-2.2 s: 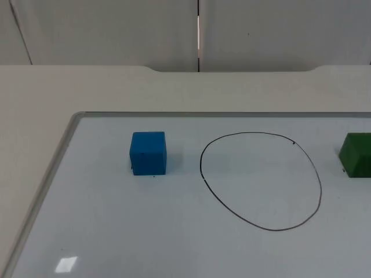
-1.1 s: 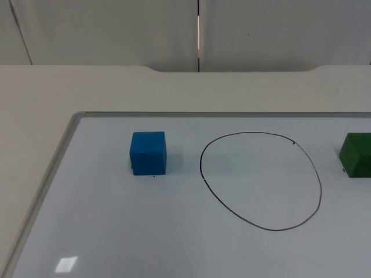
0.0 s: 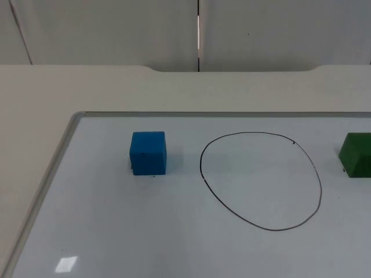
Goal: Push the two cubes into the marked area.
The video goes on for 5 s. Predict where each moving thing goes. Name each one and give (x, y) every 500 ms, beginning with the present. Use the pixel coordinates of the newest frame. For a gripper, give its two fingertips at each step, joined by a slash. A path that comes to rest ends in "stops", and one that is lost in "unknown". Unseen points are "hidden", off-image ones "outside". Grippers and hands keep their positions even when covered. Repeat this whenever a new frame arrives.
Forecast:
blue cube: (148, 153) (148, 153) (148, 153) (148, 153) (148, 153) (148, 153) (148, 153) (148, 153) (155, 153) (158, 153) (165, 153)
robot's left gripper: outside (3, 160)/(3, 160) (29, 178)/(29, 178) (56, 180)/(56, 180) (107, 167)/(107, 167) (122, 150)/(122, 150) (114, 144)/(114, 144) (115, 158)/(115, 158) (135, 164)/(135, 164) (139, 163)/(139, 163) (148, 160)/(148, 160)

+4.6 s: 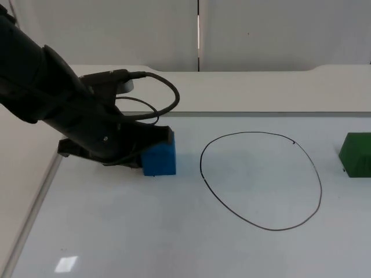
blue cube: (158, 153) (167, 153) (175, 154) (182, 155) (188, 156) (195, 157) (207, 158) (221, 159) (229, 160) (236, 161) (238, 162)
robot's left gripper: (140, 163)/(140, 163) (148, 159)/(148, 159) (154, 151)/(154, 151) (163, 154)/(163, 154) (171, 158)/(171, 158) (174, 158)/(174, 158) (191, 154)/(191, 154) (205, 156)/(205, 156) (211, 150)/(211, 150) (215, 155)/(215, 155) (216, 152)/(216, 152)

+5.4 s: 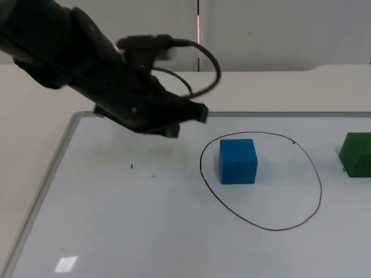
robot's left gripper: (177, 132)/(177, 132) (115, 70)/(115, 70) (38, 25)/(38, 25) outside outside outside outside outside outside outside outside

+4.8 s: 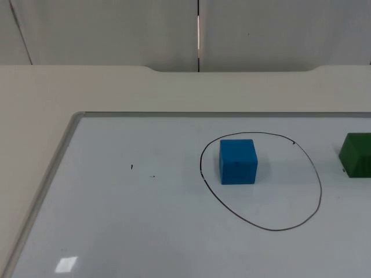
green cube: (362, 155) (362, 155) (362, 155) (362, 155) (362, 155) (362, 155) (362, 155) (362, 155) (362, 155) (358, 155) (351, 154)

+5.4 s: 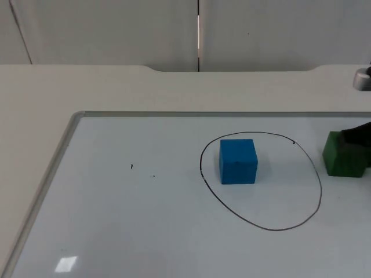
green cube: (346, 154) (341, 154) (322, 153) (312, 151) (307, 149) (303, 148) (293, 150) (280, 151) stops
robot's right gripper: outside outside (370, 161)/outside (358, 156)/(358, 156) (352, 142)/(352, 142) (348, 130)/(348, 130) (340, 131)/(340, 131) (322, 128)/(322, 128) (353, 102)/(353, 102) outside outside

